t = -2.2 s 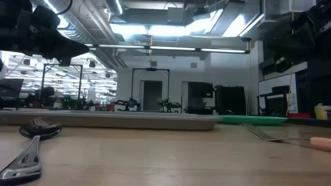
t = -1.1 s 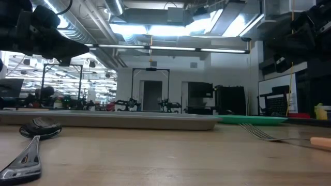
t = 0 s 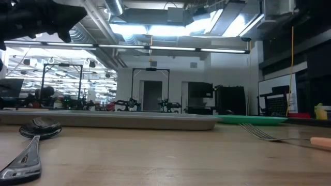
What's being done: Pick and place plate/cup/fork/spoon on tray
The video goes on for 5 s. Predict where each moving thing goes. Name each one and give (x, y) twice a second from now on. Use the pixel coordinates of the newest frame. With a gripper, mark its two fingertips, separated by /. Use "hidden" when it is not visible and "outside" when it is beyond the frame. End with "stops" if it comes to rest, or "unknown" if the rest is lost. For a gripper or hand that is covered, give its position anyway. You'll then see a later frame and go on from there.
left gripper: (85, 9)/(86, 14) outside outside outside outside (36, 42)/(48, 36) outside outside outside outside outside
right gripper: outside outside (268, 0)/(270, 2) (267, 1)/(269, 3) (265, 1)/(267, 4) (264, 2)/(265, 5) (263, 5)/(264, 7) (261, 9)/(263, 11) (260, 14)/(261, 16) stops

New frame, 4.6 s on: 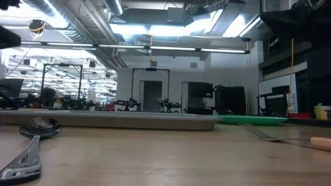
dark plastic cup: hidden hidden (111, 28) (116, 69) (102, 87) (87, 97) stops
left gripper: outside outside (104, 22)/(109, 22) (111, 62)/(116, 61) (98, 80)/(102, 79) (84, 90)/(87, 89) (82, 93)/(86, 92) (82, 93)/(86, 92) (82, 93)/(86, 92) (83, 93)/(88, 92) (83, 91)/(90, 90)
right gripper: (260, 15)/(261, 18) (260, 15)/(261, 18) (260, 15)/(261, 18) (259, 15)/(261, 18) (259, 17)/(261, 19) (259, 18)/(261, 20) (258, 21)/(260, 23) stops

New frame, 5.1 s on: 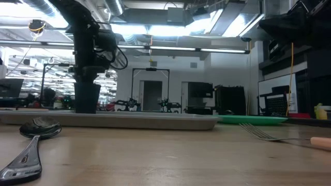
left gripper: (82, 90)/(90, 90) (86, 76)/(93, 75) (83, 65)/(88, 62) (73, 68)/(80, 61) (74, 62)/(93, 49) (72, 58)/(83, 38) (71, 58)/(77, 39) (69, 60)/(78, 43) stops
right gripper: (258, 22)/(260, 24) (258, 22)/(260, 24) (258, 22)/(260, 24) (258, 23)/(260, 25) (258, 24)/(259, 27) (258, 26)/(259, 29) (257, 28)/(259, 32) (257, 34)/(258, 37) (261, 7)/(264, 10) (242, 15)/(246, 18) (235, 29)/(242, 30)

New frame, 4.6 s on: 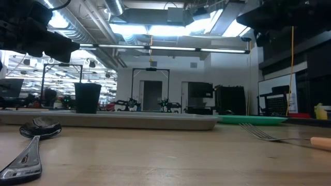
green plate: (249, 120) (249, 120) (249, 120) (249, 120) (249, 120) (249, 120) (250, 116) (251, 113) (217, 83) (170, 78) (141, 94)
right gripper: (236, 19)/(241, 22) (235, 31)/(242, 32) (234, 44)/(242, 42) (233, 56)/(243, 52) (249, 102)/(246, 96) (253, 117)/(250, 108) (250, 114)/(249, 107) (246, 111)/(247, 106) (216, 79)/(220, 75) (177, 69)/(183, 64) (151, 87)/(156, 82)

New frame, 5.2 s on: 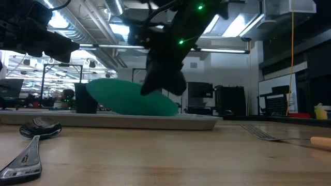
green plate: (131, 98) (127, 100) (122, 101) (120, 101) (119, 101) (119, 103) (118, 109) (118, 114) stops
right gripper: (142, 95)/(146, 89) (136, 96)/(141, 91) (130, 98)/(135, 93) (127, 97)/(132, 92) (125, 98)/(131, 92) (125, 98)/(132, 92) (124, 99)/(135, 91) (142, 94)/(154, 84) (186, 82)/(195, 70) (220, 87)/(229, 77) (248, 104)/(257, 98)

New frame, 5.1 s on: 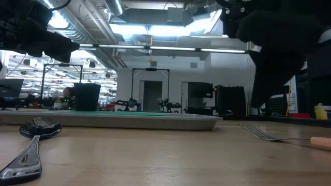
fork with peach handle: (300, 138) (300, 138) (300, 138) (297, 139) (275, 138) (249, 132) (224, 124) (199, 116) hidden hidden hidden
right gripper: (253, 107)/(263, 102) (291, 115)/(290, 107) (324, 139)/(311, 117) (330, 148)/(320, 129) (305, 150)/(304, 140) (270, 141)/(273, 135) (235, 129)/(239, 126) (199, 118)/(205, 117) (193, 117)/(200, 116) stops

